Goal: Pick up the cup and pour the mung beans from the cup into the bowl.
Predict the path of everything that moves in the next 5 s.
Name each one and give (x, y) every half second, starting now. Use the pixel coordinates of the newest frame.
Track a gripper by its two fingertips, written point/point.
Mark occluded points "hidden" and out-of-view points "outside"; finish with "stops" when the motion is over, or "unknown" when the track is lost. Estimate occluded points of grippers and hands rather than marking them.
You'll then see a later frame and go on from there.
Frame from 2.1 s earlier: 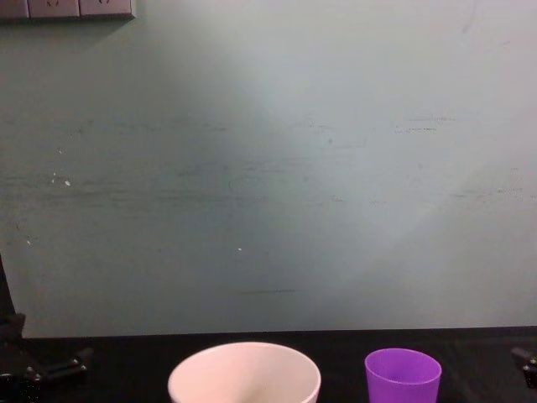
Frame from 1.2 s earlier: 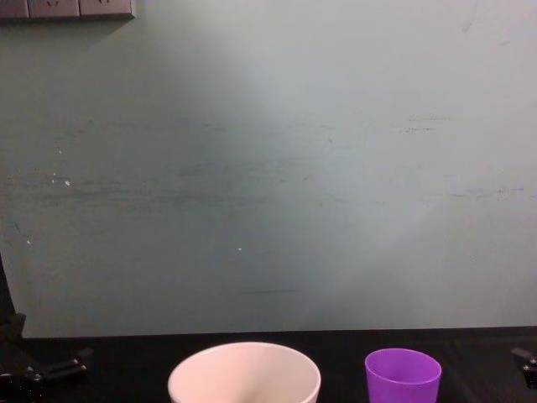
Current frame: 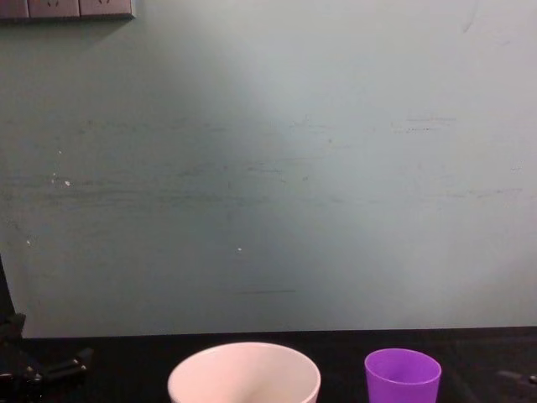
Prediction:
purple plastic cup: (403, 397) (403, 397) (403, 397) (402, 393) (400, 382) (404, 329) (404, 314) stops
robot's right gripper: outside/(497, 379) outside/(444, 373) outside/(421, 371) (358, 399)/(409, 368) (363, 373)/(402, 350) (366, 295)/(406, 277) stops

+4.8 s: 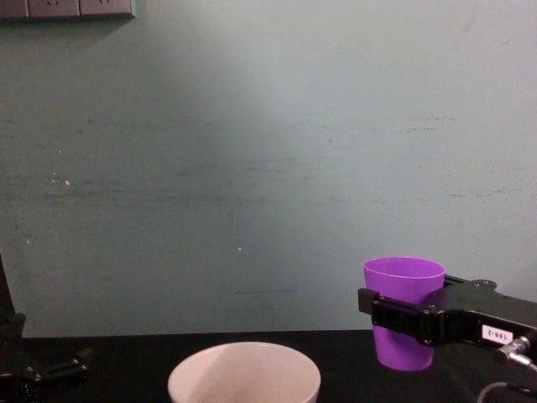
purple plastic cup: (404, 313) (404, 313) (404, 313) (404, 313) (404, 313) (396, 311) (377, 306) (359, 302) (338, 302) (318, 305) (297, 307)
robot's right gripper: (364, 296)/(404, 278) (364, 296)/(404, 278) (364, 296)/(404, 278) (364, 296)/(404, 278) (364, 296)/(404, 278) (364, 296)/(404, 278) (352, 303)/(391, 272) (325, 307)/(358, 266) (295, 321)/(318, 267) (278, 326)/(289, 268) (277, 336)/(275, 276)

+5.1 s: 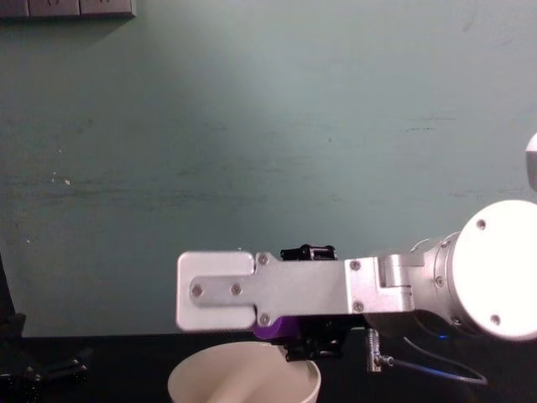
purple plastic cup: (293, 307) (285, 314) (283, 317) (280, 314) (279, 313) (279, 312) (281, 314) (280, 314) (277, 310) stops
robot's right gripper: (277, 338)/(273, 278) (274, 348)/(262, 289) (274, 352)/(260, 293) (273, 349)/(257, 291) (273, 347)/(255, 289) (274, 348)/(255, 291) (275, 351)/(256, 294) (275, 352)/(256, 294) (273, 346)/(252, 289) (276, 345)/(252, 289) (277, 343)/(251, 288)

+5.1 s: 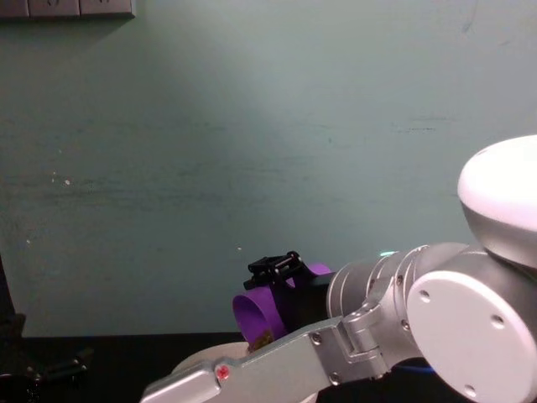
purple plastic cup: (279, 308) (280, 307) (278, 305) (273, 305) (274, 290) (285, 258) (307, 254) (319, 266) (329, 266) (362, 281) (390, 319)
robot's right gripper: (278, 344)/(251, 289) (279, 345)/(249, 292) (281, 338)/(243, 292) (280, 334)/(231, 302) (267, 326)/(226, 282) (275, 286)/(267, 225) (296, 288)/(303, 230) (302, 297)/(311, 240) (306, 294)/(314, 237) (340, 299)/(362, 248) (357, 315)/(392, 288)

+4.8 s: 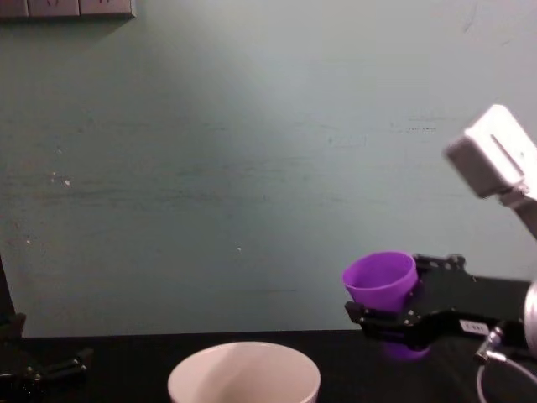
purple plastic cup: (388, 304) (393, 343) (387, 369) (386, 382) (388, 392) stops
robot's right gripper: (352, 308)/(384, 271) (356, 332)/(392, 309) (350, 361)/(386, 338) (347, 374)/(390, 347) (349, 346)/(401, 316) (359, 288)/(413, 260) (435, 255)/(493, 231) (454, 316)/(514, 286) (451, 334)/(512, 303) stops

